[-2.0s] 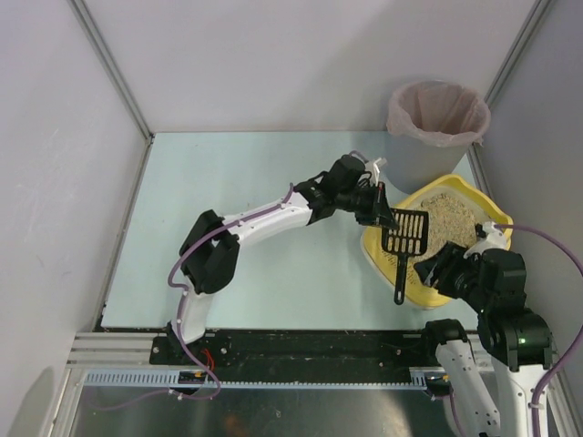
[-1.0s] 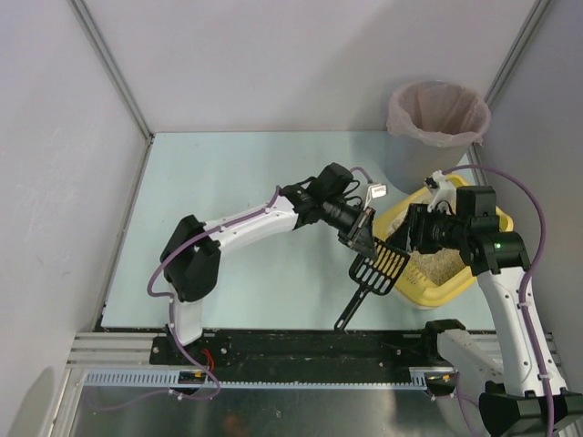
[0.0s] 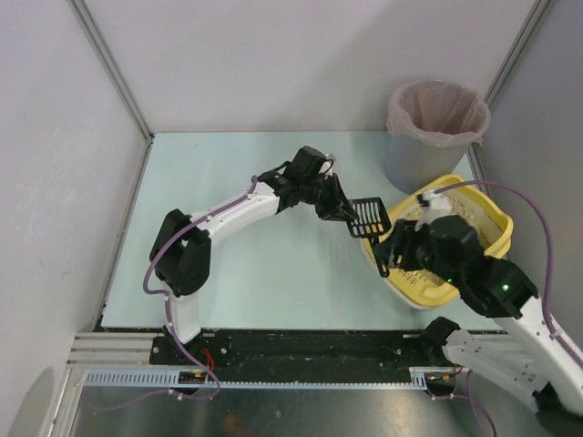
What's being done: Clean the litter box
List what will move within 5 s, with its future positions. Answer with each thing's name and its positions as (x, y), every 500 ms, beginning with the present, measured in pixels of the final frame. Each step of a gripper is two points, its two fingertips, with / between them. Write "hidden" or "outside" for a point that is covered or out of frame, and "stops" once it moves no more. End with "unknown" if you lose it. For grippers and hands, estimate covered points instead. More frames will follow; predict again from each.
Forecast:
black slotted litter scoop: (372, 227) (364, 217) (352, 216) (354, 217) (354, 216) (397, 208) (433, 208) (441, 225) (429, 218) stops
robot's left gripper: (356, 218)/(356, 218) (347, 212)/(347, 211) (336, 213)/(337, 212) (338, 214)/(338, 213) (338, 214)/(338, 213) (325, 219)/(347, 206) (300, 180)/(326, 181) (300, 189)/(325, 198) (302, 190)/(325, 201) stops
robot's right gripper: (375, 248)/(392, 247) (357, 250)/(380, 247) (357, 241)/(382, 238) (363, 241)/(383, 239) (364, 239)/(370, 238) (385, 237)/(391, 237) (437, 228)/(445, 230) (444, 234)/(451, 236) (429, 223)/(436, 225) (432, 224)/(439, 226) (435, 220)/(441, 222)

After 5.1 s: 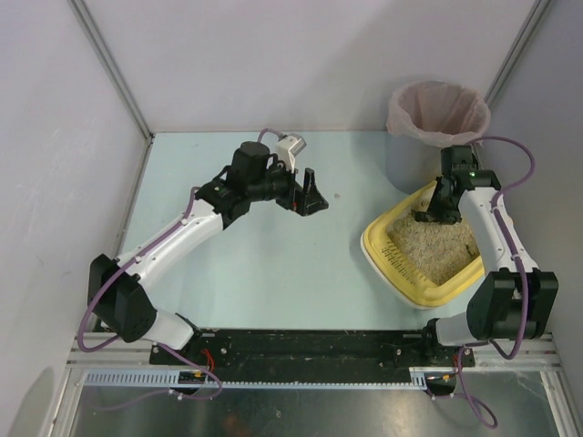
yellow litter box: (436, 241) (435, 240) (433, 238) (433, 236) (432, 235) (432, 233) (432, 233) stops
robot's right gripper: (434, 220)/(441, 222) (433, 221)/(439, 222) (433, 225)/(439, 227) (432, 230)/(438, 232) (431, 230)/(437, 233) (431, 228)/(436, 231) (429, 231)/(434, 234) stops

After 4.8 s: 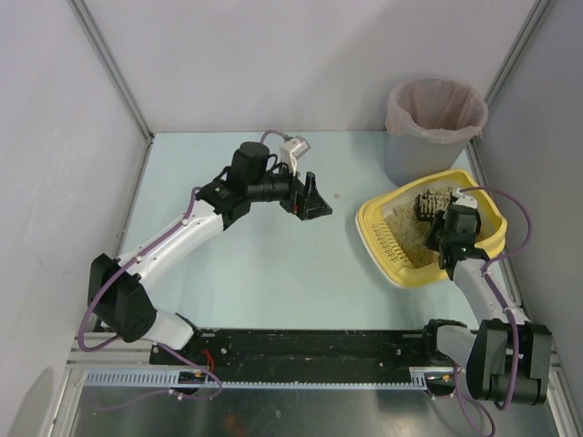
black slotted litter scoop: (434, 214) (443, 200) (439, 205) (441, 206) (439, 214) (437, 209) (437, 210) (436, 211) (436, 210) (438, 208) (439, 204)
robot's right gripper: (429, 235)/(434, 237) (437, 221)/(443, 224) (435, 223)/(441, 226) (438, 220)/(444, 223) (439, 223)/(445, 226) (438, 218)/(444, 220) (439, 231)/(445, 233) (434, 237)/(440, 239) (430, 237)/(435, 240) (428, 233)/(432, 236) (429, 226)/(432, 228)

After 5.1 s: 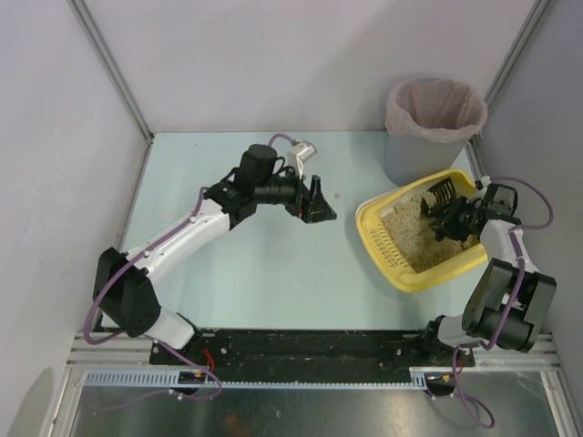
black slotted litter scoop: (440, 203) (440, 205) (432, 209) (430, 213) (428, 216) (426, 218) (426, 219) (428, 222) (427, 216) (426, 210) (418, 218)
robot's left gripper: (320, 204)/(336, 216) (321, 205)/(337, 217) (322, 206)/(338, 218) (322, 206)/(339, 218) (323, 207)/(339, 219) (323, 207)/(339, 219) (323, 207)/(340, 219) (323, 207)/(340, 219) (325, 209)/(341, 221) (326, 209)/(342, 222) (363, 204)/(381, 216)
robot's right gripper: (431, 225)/(433, 227) (430, 227)/(432, 229) (419, 230)/(421, 233) (409, 232)/(411, 234) (421, 223)/(436, 234) (420, 228)/(435, 236) (414, 230)/(427, 237) (422, 234)/(426, 236) (432, 226)/(436, 228) (420, 228)/(423, 230) (416, 239)/(420, 241)

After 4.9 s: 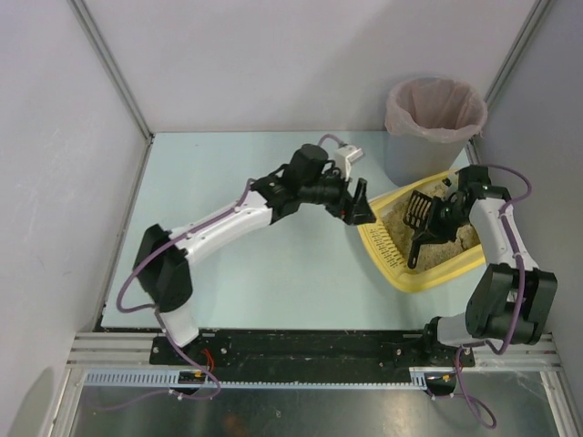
black slotted litter scoop: (418, 218) (413, 215) (401, 216) (402, 212) (399, 194) (398, 193) (392, 193) (402, 197) (431, 203) (427, 208) (417, 213)
robot's left gripper: (357, 206)/(375, 218) (381, 199)/(400, 208) (390, 199)/(402, 204) (397, 199)/(397, 199) (388, 188)/(389, 187) (386, 194)/(387, 193) (382, 190)/(382, 190) (374, 198)/(390, 185) (364, 189)/(385, 183) (334, 207)/(354, 214) (335, 203)/(353, 213)
robot's right gripper: (416, 239)/(420, 241) (409, 240)/(413, 241) (398, 243)/(402, 243) (402, 231)/(422, 233) (397, 227)/(421, 227) (395, 215)/(421, 215) (399, 216)/(408, 215) (403, 217)/(410, 217) (434, 221)/(442, 223) (427, 229)/(434, 231) (417, 229)/(424, 231)

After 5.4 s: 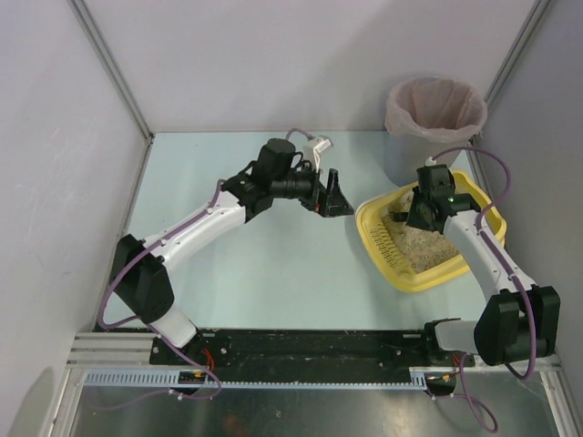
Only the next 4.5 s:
black slotted litter scoop: (410, 217) (418, 214) (420, 217) (417, 219) (416, 219) (416, 218) (415, 216) (426, 218) (433, 219) (442, 214)
robot's right gripper: (412, 223)/(419, 225) (419, 219)/(425, 221) (419, 224)/(425, 226) (417, 227)/(423, 229) (415, 230)/(420, 233) (413, 232)/(418, 234) (414, 230)/(420, 231) (425, 233)/(430, 236) (430, 232)/(435, 234) (437, 234)/(443, 237)

